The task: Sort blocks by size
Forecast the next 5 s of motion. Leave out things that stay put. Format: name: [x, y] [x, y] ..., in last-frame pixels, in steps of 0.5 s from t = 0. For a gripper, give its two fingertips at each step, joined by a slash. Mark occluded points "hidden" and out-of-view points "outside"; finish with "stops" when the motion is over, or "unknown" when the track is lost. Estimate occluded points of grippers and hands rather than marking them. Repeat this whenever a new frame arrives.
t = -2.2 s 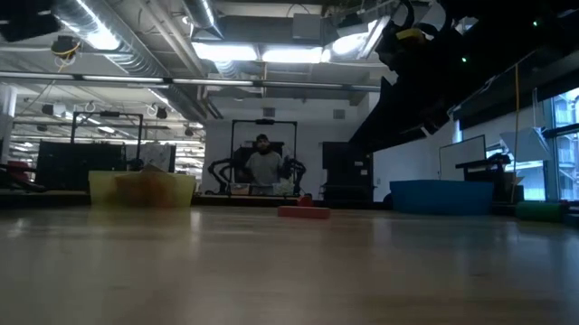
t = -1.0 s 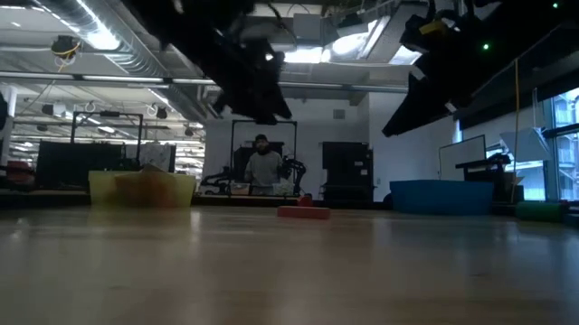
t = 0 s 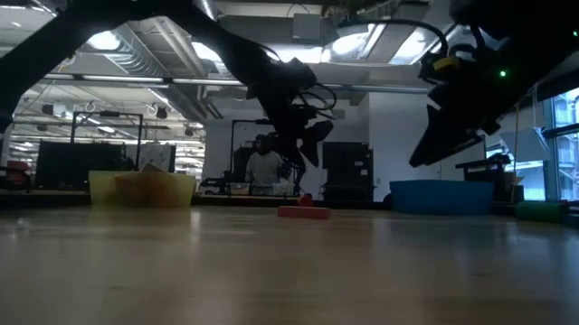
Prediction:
thick red block: [305, 200] [305, 200] [305, 200] [305, 200] [295, 200] [246, 200] [205, 200] [198, 200] [200, 200] [199, 200] [192, 200]
robot's left gripper: [305, 164]/[316, 163] [296, 176]/[307, 174] [298, 189]/[309, 186] [310, 181]/[313, 182] [303, 198]/[303, 198] [283, 182]/[284, 182] [232, 174]/[234, 175] [216, 173]/[225, 176] [213, 178]/[217, 182] [207, 183]/[209, 185] [198, 194]/[199, 196]
robot's right gripper: [411, 164]/[425, 163] [412, 172]/[427, 171] stops

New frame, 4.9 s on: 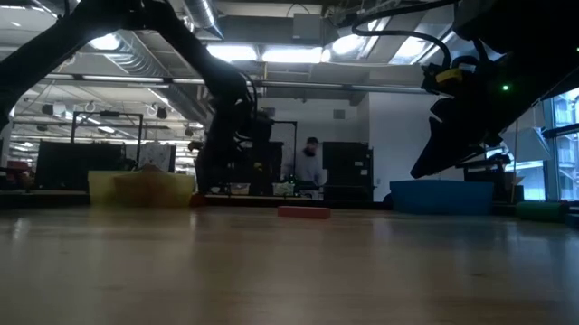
thick red block: [195, 200] [197, 200] [201, 200] [202, 200] [203, 201] [204, 201] [223, 145] [147, 58] hidden hidden hidden
robot's left gripper: [200, 192]/[200, 193] [198, 198]/[198, 199] [208, 178]/[209, 179] [205, 187]/[209, 191] [204, 197]/[209, 202] [204, 210]/[207, 212] [230, 157]/[233, 158] [190, 64]/[189, 57] outside outside outside
robot's right gripper: [413, 175]/[427, 173] [413, 175]/[427, 173] [413, 175]/[427, 173] [413, 175]/[427, 173] [413, 175]/[426, 173] [413, 175]/[426, 172] [413, 176]/[425, 171] [393, 158]/[403, 154] [380, 144]/[389, 146] [376, 137]/[384, 142] [378, 139]/[385, 146]

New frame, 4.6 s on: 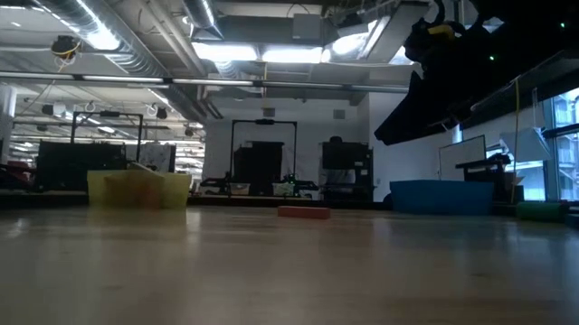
flat red block: [304, 212] [304, 212] [304, 212] [304, 212] [304, 212] [303, 212] [307, 212] [337, 159] [395, 136] [420, 171] hidden
robot's left gripper: outside outside outside [79, 76]/[49, 53] [180, 98]/[169, 87] [229, 82]/[225, 73] [232, 74]/[228, 67] [236, 59]/[233, 59] [241, 71]/[240, 71] stops
robot's right gripper: [376, 137]/[384, 143] [379, 140]/[385, 147] [392, 139]/[392, 148] [363, 148]/[373, 151] [320, 187]/[331, 187] [311, 219]/[322, 216] [316, 217]/[320, 216] [340, 160]/[345, 159] [404, 124]/[411, 122] [423, 167]/[431, 167] [424, 183]/[434, 182]

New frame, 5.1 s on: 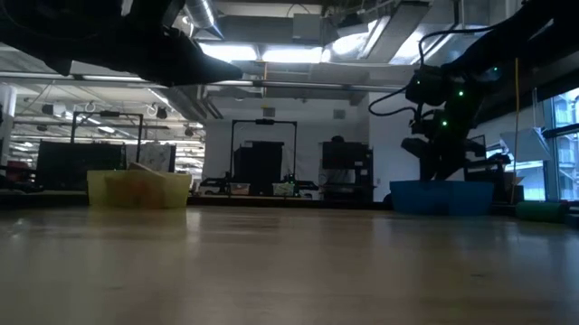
green cylinder block: [541, 211] [541, 211] [541, 211] [541, 211] [535, 211] [530, 211] [507, 203] [436, 175] [361, 133] [283, 103] [149, 59]
robot's left gripper: [241, 74]/[240, 74] [241, 75]/[240, 74] [242, 73]/[241, 72] [242, 72]/[241, 70] [242, 72]/[241, 70] [241, 74]/[241, 72] [242, 73]/[241, 71] [242, 73]/[241, 71] [239, 67]/[237, 62] [186, 10]/outside outside
robot's right gripper: [423, 183]/[436, 182] [414, 149]/[431, 151] [493, 174]/[512, 170] [515, 194]/[530, 187] [537, 216]/[551, 208] [539, 222]/[548, 216] [515, 211]/[523, 207] [442, 202]/[449, 203] [356, 133]/[360, 147] [270, 108]/[277, 127] [124, 59]/[143, 79]

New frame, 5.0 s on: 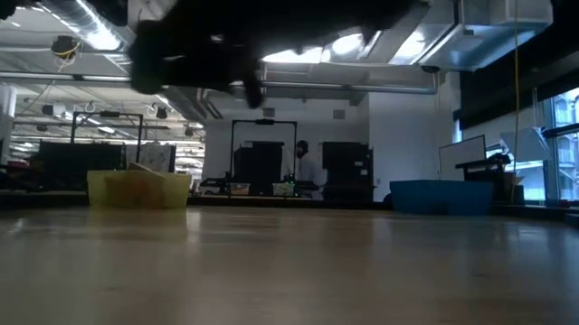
robot's left gripper: outside outside outside outside outside outside [162, 6]/outside [192, 54]/[183, 44] [203, 69]/[197, 62] [199, 66]/[192, 57] [199, 66]/[191, 57]
robot's right gripper: [133, 60]/[151, 80] outside outside outside outside [228, 22]/[259, 55] [401, 79]/[411, 83] [520, 112]/[521, 106] outside outside outside

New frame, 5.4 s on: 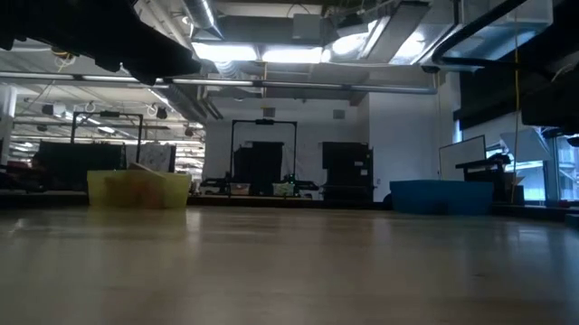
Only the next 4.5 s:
flat blue block: hidden hidden hidden hidden [576, 200] [518, 170] [448, 137] [425, 148] [423, 175] hidden
robot's left gripper: [199, 66]/[191, 58] [199, 66]/[191, 58] [199, 65]/[192, 57] [199, 65]/[191, 58] [199, 65]/[191, 57] [199, 65]/[191, 58] [194, 74]/[183, 67] [200, 92]/[189, 87] stops
robot's right gripper: outside outside outside outside outside [522, 185]/[539, 187] [432, 126]/[443, 125] [414, 148]/[423, 145] [416, 179]/[426, 179] [421, 170]/[440, 168]

